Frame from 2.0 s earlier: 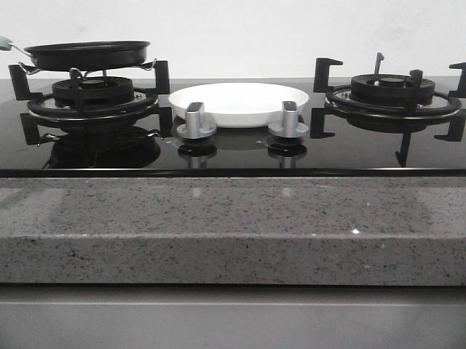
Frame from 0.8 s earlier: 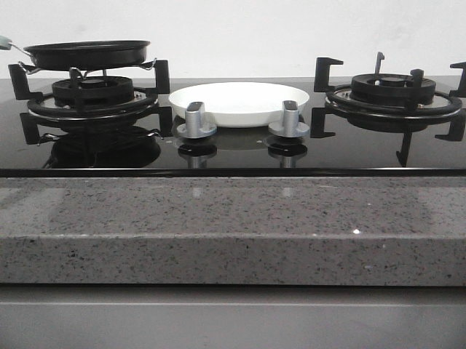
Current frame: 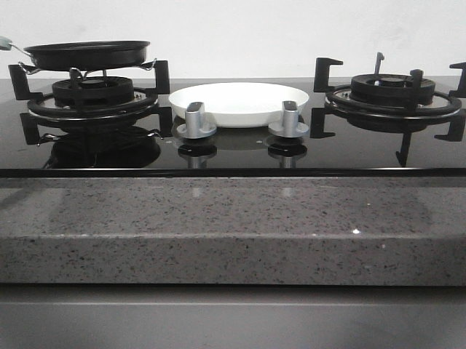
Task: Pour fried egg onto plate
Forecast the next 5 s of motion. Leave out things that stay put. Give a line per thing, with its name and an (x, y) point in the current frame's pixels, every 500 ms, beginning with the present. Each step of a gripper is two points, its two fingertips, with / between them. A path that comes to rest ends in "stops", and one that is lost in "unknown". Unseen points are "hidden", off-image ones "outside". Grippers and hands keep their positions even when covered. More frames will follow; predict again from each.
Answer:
white plate: (239, 104) (239, 104) (239, 104) (239, 104) (239, 104) (239, 104) (239, 104) (239, 104) (238, 104) (231, 88) (248, 30)
robot's right gripper: outside outside outside outside outside (386, 1)/(428, 5) (316, 36)/(340, 38) (313, 74)/(334, 76) (300, 98)/(317, 101) (294, 89)/(296, 89) (326, 2)/(328, 3)

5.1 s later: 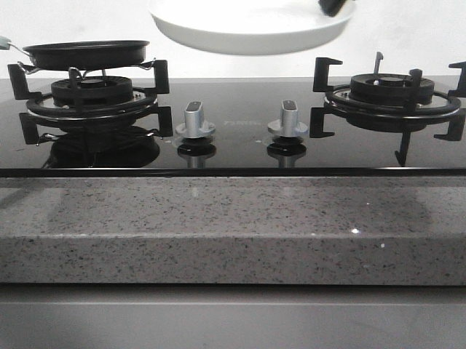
white plate: (251, 19) (246, 77) (224, 104) stops
small black frying pan: (84, 55) (84, 55) (84, 55) (84, 55) (84, 55) (84, 55) (84, 55) (85, 55) (85, 55) (86, 54) (88, 21)
robot's right gripper: (334, 6)/(336, 6) (321, 56)/(323, 57) (308, 83)/(310, 84) stops

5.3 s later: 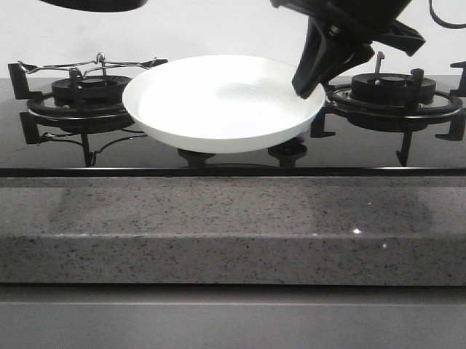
small black frying pan: (89, 1) (132, 4) (177, 7) (198, 4) (182, 3) (125, 1) (91, 13) (87, 37) (83, 50) (85, 55) (85, 55)
fried egg: hidden hidden (172, 11) (197, 107) stops

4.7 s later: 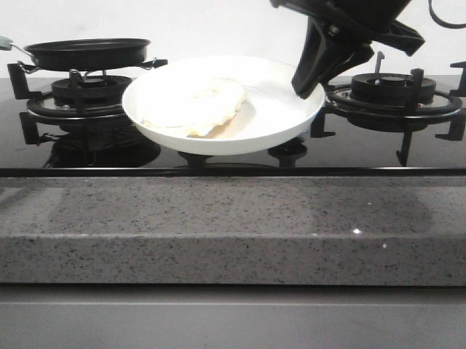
white plate: (224, 105) (224, 105) (224, 105) (224, 105) (224, 105) (225, 99) (228, 83) (231, 67) (234, 74) (236, 95) (237, 103)
fried egg: (194, 108) (194, 108) (194, 108) (194, 108) (194, 108) (196, 100) (201, 83) (207, 66) (211, 72) (215, 92) (217, 100)
robot's right gripper: (308, 83)/(310, 84) (308, 83)/(310, 84) (308, 83)/(310, 84) (308, 83)/(310, 84) (308, 83)/(310, 84) (308, 83)/(310, 84) (303, 49)/(305, 50) (297, 43)/(298, 44) (305, 78)/(307, 79) (301, 77)/(310, 80) (306, 52)/(319, 57)

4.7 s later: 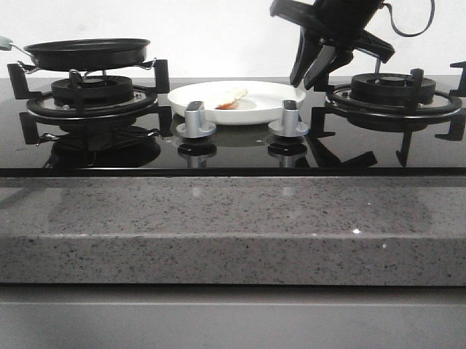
robot's right gripper: (301, 76)/(313, 80) outside outside outside outside outside outside outside stops

